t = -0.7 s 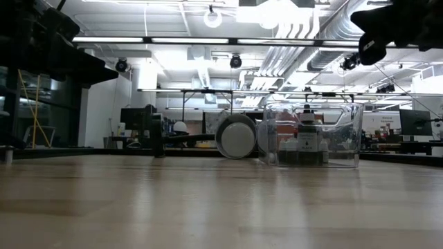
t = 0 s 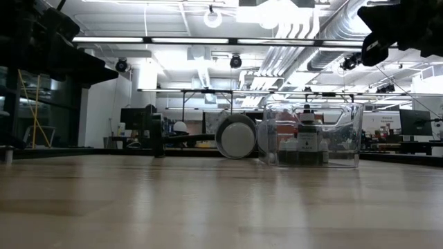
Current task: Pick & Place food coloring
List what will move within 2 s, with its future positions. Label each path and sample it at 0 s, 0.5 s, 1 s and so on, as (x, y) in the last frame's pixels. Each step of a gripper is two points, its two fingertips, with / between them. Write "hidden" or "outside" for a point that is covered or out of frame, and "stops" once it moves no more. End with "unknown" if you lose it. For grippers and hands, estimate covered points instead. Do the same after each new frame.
robot's right gripper: (357, 12)/(357, 12) (355, 32)/(355, 32) (349, 62)/(349, 62) (348, 69)/(348, 69) (348, 69)/(348, 69)

